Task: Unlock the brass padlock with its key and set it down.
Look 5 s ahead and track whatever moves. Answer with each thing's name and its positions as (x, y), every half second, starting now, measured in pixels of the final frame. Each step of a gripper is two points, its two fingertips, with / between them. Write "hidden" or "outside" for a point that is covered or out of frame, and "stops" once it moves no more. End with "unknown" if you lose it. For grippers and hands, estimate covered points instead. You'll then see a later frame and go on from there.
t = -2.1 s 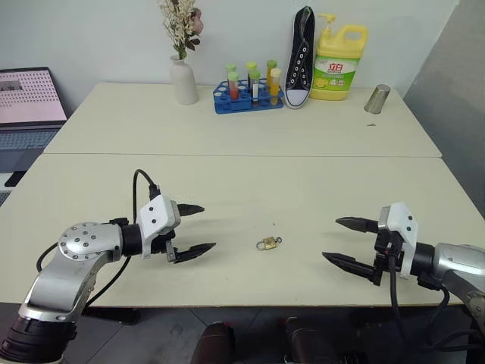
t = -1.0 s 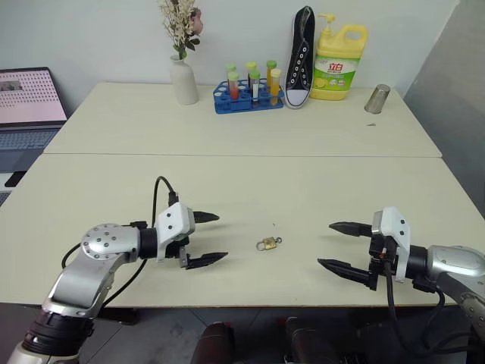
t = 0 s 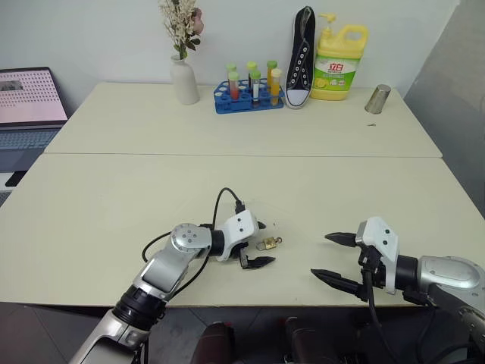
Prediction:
brass padlock: (268, 243) (268, 243) (263, 240) (254, 201) (251, 202) (254, 204) stops
small silver key: (278, 240) (279, 241) (276, 240) (267, 201) (264, 202) (267, 205) stops
left gripper: (266, 227)/(275, 259) (271, 238)/(275, 249) (268, 237)/(271, 244) (259, 205)/(261, 194) (255, 208)/(257, 195) (258, 210)/(261, 197) stops
right gripper: (324, 237)/(310, 270) (324, 237)/(308, 270) (321, 229)/(306, 262) (308, 202)/(291, 232) (278, 194)/(263, 221) (269, 197)/(260, 216) (266, 203)/(264, 209) (265, 205)/(264, 208) (263, 207)/(263, 209) (265, 203)/(262, 209) (275, 198)/(261, 219)

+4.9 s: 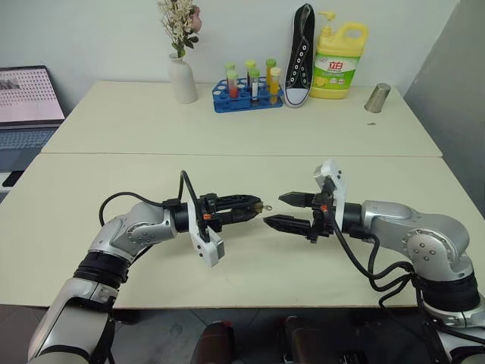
brass padlock: (255, 207) (258, 207) (257, 206) (254, 206) (259, 204) (265, 205) (260, 210) stops
left gripper: (258, 212)/(261, 199) (261, 212)/(264, 199) (260, 213)/(264, 199) (258, 223)/(260, 195) (249, 206)/(248, 182) (242, 183)/(240, 176) (253, 205)/(255, 199) (253, 212)/(255, 206) (255, 219)/(254, 214) stops
right gripper: (278, 198)/(263, 219) (264, 200)/(252, 218) (261, 204)/(258, 212) (259, 204)/(254, 213) (264, 203)/(260, 211) (270, 204)/(266, 212) (266, 208)/(261, 217) stops

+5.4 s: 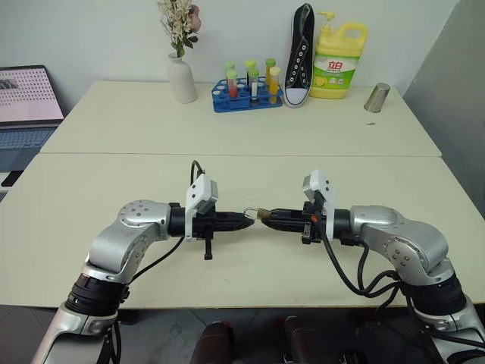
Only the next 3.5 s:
brass padlock: (260, 214) (260, 213) (261, 212) (262, 214) (263, 222) (267, 228) (272, 233) (275, 236)
left gripper: (254, 223)/(255, 218) (257, 217)/(258, 211) (257, 213)/(258, 207) (254, 216)/(254, 209) (231, 240)/(232, 221) (228, 254)/(229, 223) (230, 262)/(230, 225) (232, 262)/(229, 223)
right gripper: (266, 212)/(261, 221) (266, 212)/(261, 221) (267, 212)/(261, 221) (267, 214)/(262, 223) (269, 223)/(263, 231) (277, 227)/(269, 237) (289, 229)/(279, 242) (304, 228)/(293, 247)

